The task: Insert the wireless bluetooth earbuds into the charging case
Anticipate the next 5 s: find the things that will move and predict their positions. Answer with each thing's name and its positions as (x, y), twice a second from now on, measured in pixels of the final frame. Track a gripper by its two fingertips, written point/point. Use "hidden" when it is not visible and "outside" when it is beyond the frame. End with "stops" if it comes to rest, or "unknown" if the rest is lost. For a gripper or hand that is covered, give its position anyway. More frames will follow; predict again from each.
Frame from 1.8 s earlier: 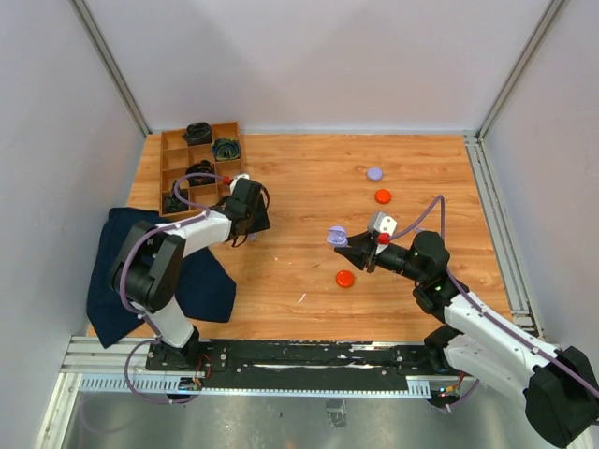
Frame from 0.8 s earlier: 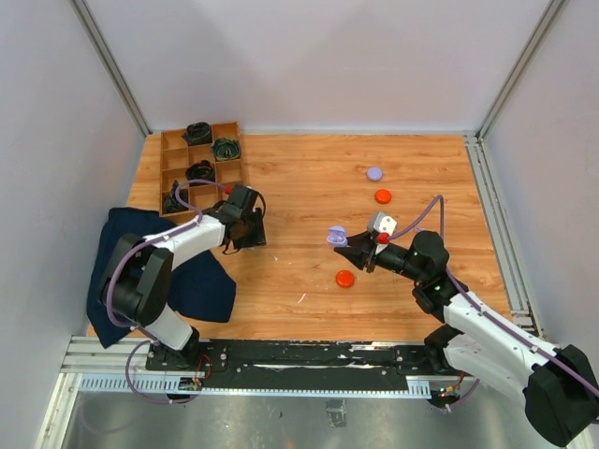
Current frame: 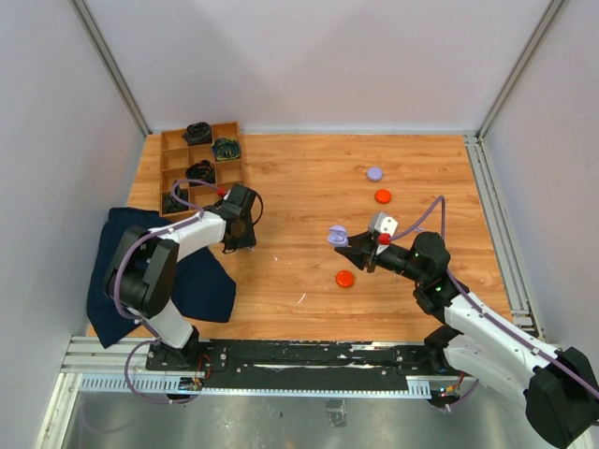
purple charging case: (338, 236) (338, 236) (337, 235) (335, 233) (333, 231) (332, 228) (341, 229) (352, 230) (359, 234) (365, 237) (366, 239)
purple earbud: (251, 247) hidden hidden hidden hidden hidden (312, 256) (324, 255) hidden hidden hidden
robot's left gripper: (240, 246)/(250, 244) (244, 243)/(250, 242) (256, 226)/(261, 225) (278, 203)/(284, 204) (307, 205)/(313, 209) (320, 215)/(327, 222) (298, 219)/(312, 227) (299, 238)/(315, 245) (322, 239)/(337, 247) (314, 248)/(331, 252) (314, 251)/(327, 254)
robot's right gripper: (335, 247)/(339, 241) (335, 247)/(339, 241) (335, 247)/(338, 240) (332, 244)/(336, 238) (329, 241)/(332, 235) (327, 240)/(329, 233) (333, 238)/(337, 232) (348, 240)/(353, 235) (358, 245)/(363, 240) (362, 247)/(367, 242) (362, 248)/(368, 244)

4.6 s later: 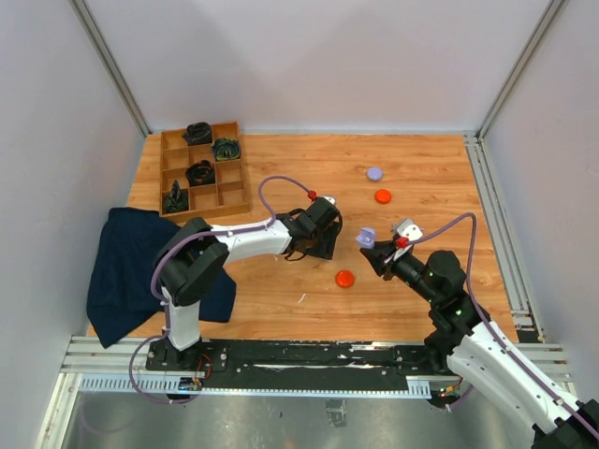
purple charging case: (366, 238) (366, 239) (366, 239) (366, 239) (365, 239) (357, 235) (347, 230) (340, 228) (337, 229) (339, 226) (339, 225)
robot's left gripper: (314, 250)/(330, 253) (314, 252)/(327, 254) (314, 253)/(323, 255) (315, 254)/(322, 256) (315, 254)/(321, 256) (305, 248)/(311, 250) (303, 218)/(309, 219) (314, 208)/(320, 209) (328, 213)/(334, 216) stops
robot's right gripper: (362, 247)/(367, 243) (362, 248)/(368, 244) (362, 249)/(367, 244) (362, 249)/(367, 244) (362, 249)/(367, 244) (353, 246)/(358, 241) (342, 241)/(347, 236) (336, 239)/(340, 233) (332, 240)/(335, 233) (333, 236)/(336, 229) (333, 235)/(337, 228)

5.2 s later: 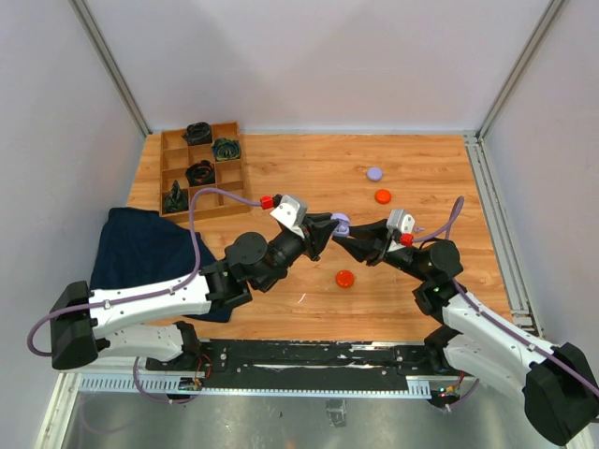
purple charging case: (340, 224) (340, 225) (339, 226) (337, 227) (333, 228) (327, 231) (326, 233) (330, 239) (335, 244) (336, 252) (337, 258)
robot's left gripper: (332, 215)/(337, 219) (333, 215)/(339, 219) (333, 215)/(342, 221) (326, 216)/(343, 228) (313, 214)/(333, 233) (323, 223)/(335, 240) (329, 229)/(337, 243) (326, 229)/(330, 245) (290, 206)/(312, 218) (228, 196)/(264, 201) (198, 198)/(235, 196)
robot's right gripper: (333, 235)/(336, 228) (333, 236)/(337, 229) (333, 237)/(337, 230) (333, 238)/(336, 231) (329, 239)/(332, 231) (323, 245)/(325, 237) (321, 246)/(323, 239) (323, 257)/(324, 250) (332, 252)/(335, 248) (335, 259)/(339, 257) (336, 266)/(342, 265)

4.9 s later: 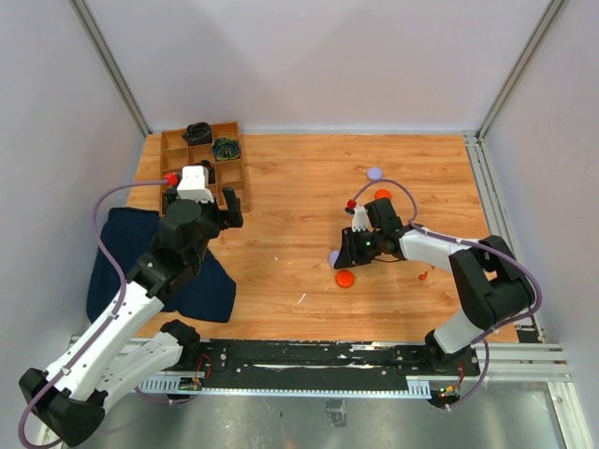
robot's left gripper: (200, 199)/(237, 197) (199, 198)/(235, 195) (199, 198)/(235, 195) (200, 198)/(236, 195) (201, 197)/(237, 195) (206, 198)/(241, 197) (225, 200)/(258, 205) (263, 217)/(288, 225) (286, 230)/(303, 235) (299, 239)/(311, 243) (306, 245)/(311, 247)
robot's right gripper: (336, 266)/(340, 265) (339, 260)/(357, 256) (360, 217)/(386, 209) (373, 196)/(396, 188) (371, 199)/(390, 194) (376, 204)/(389, 200) (371, 202)/(383, 192) (339, 225)/(344, 206) (319, 248)/(317, 228) (313, 252)/(309, 232) (310, 253)/(306, 233)

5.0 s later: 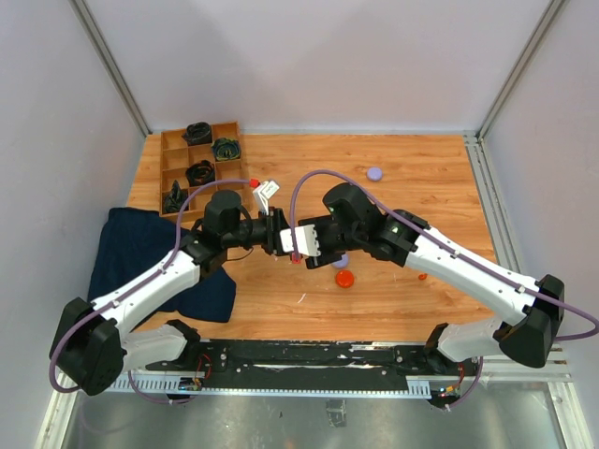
orange charging case: hidden hidden (305, 236) (297, 224) (292, 219) (292, 220) (295, 226) (311, 236) (321, 243) (320, 247) (318, 248)
robot's left gripper: (306, 245)/(311, 247) (308, 244)/(311, 246) (302, 240)/(304, 242) (295, 227)/(297, 231) (289, 222)/(291, 225) (292, 222)/(293, 225) (291, 225)/(295, 235) (297, 235)/(302, 253) (311, 241)/(313, 264) (316, 242)/(317, 260) (316, 243)/(317, 255)
robot's right gripper: (310, 253)/(306, 233) (310, 254)/(306, 229) (317, 251)/(321, 217) (301, 244)/(312, 225) (297, 224)/(302, 209) (294, 219)/(295, 213) (298, 226)/(298, 221) (313, 233)/(314, 227) (322, 242)/(322, 236) (320, 252)/(320, 246) (318, 250)/(318, 243)

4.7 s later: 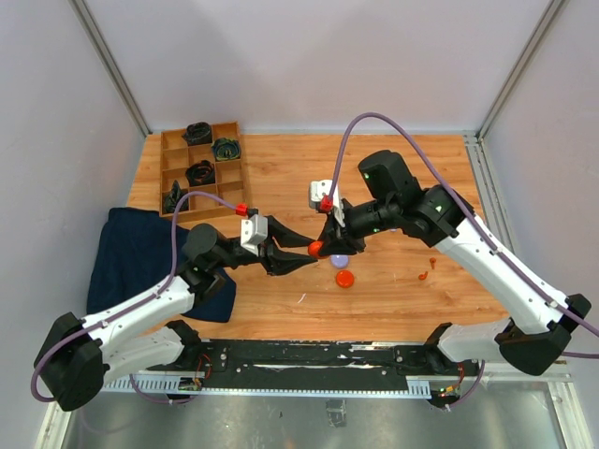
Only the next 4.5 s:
orange charging case: (318, 249) (318, 247) (317, 247) (316, 250) (312, 250) (309, 251) (307, 249) stops
robot's left gripper: (316, 243)/(318, 258) (316, 243)/(317, 255) (316, 245)/(317, 253) (314, 249)/(315, 257) (309, 248)/(311, 257) (306, 249)/(308, 258) stops
robot's right gripper: (318, 252)/(318, 245) (318, 250)/(318, 243) (316, 250)/(316, 243) (319, 260)/(318, 230) (321, 263)/(320, 229) (316, 256)/(316, 221) (315, 253)/(317, 218) (315, 250)/(318, 215) (313, 243)/(319, 207) (320, 241)/(331, 204)

